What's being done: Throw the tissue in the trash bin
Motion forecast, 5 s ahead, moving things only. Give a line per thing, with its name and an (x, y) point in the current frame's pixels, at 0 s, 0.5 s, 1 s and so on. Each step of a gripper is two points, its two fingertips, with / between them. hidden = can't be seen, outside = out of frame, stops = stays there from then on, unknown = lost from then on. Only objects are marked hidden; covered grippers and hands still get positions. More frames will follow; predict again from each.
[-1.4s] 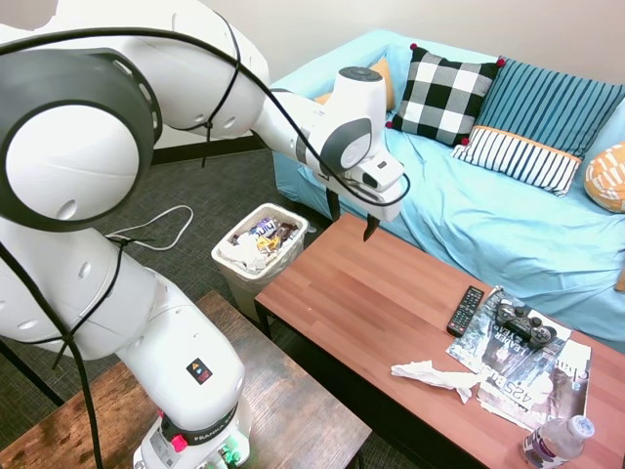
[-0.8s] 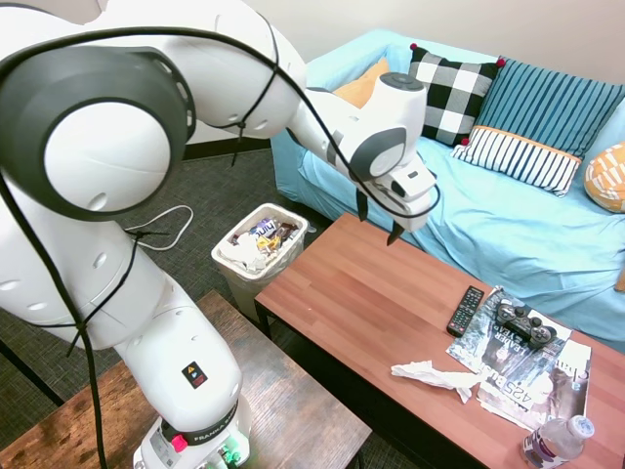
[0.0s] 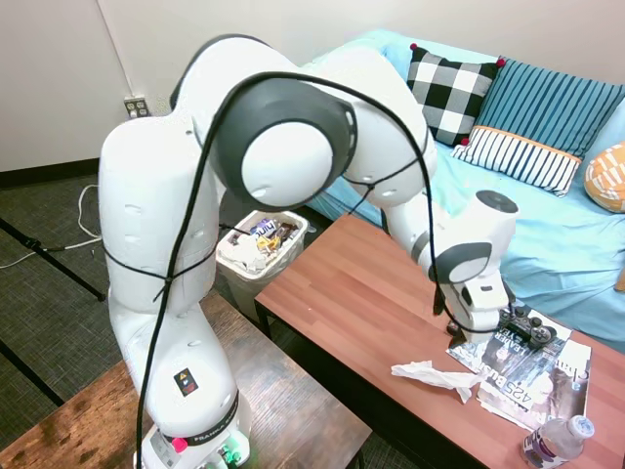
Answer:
crumpled white tissue: (439, 377) (439, 377) (439, 377) (438, 374) (437, 371) (436, 350) (405, 262) (345, 204) (286, 203) (259, 217) (255, 226)
gripper: (452, 341)/(439, 312) (447, 381)/(437, 351) (444, 389)/(436, 359) (440, 382)/(435, 360) (440, 378)/(438, 367) (442, 359)/(441, 358) (416, 254)/(416, 254) (347, 193)/(347, 193) (288, 194)/(288, 194) (267, 216)/(267, 216) (258, 218)/(258, 218)

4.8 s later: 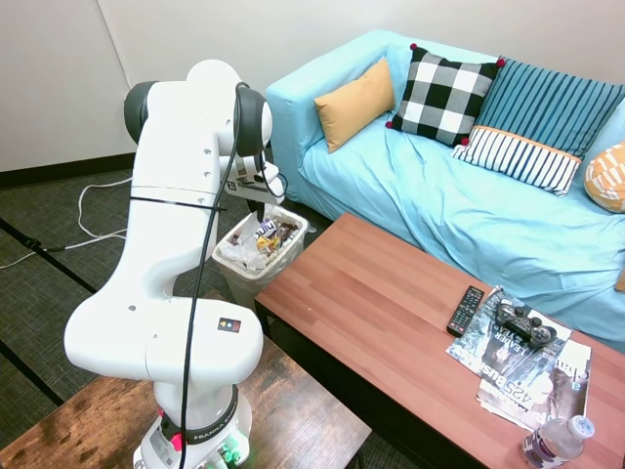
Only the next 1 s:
crumpled white tissue: (255, 223) (255, 231) (255, 239)

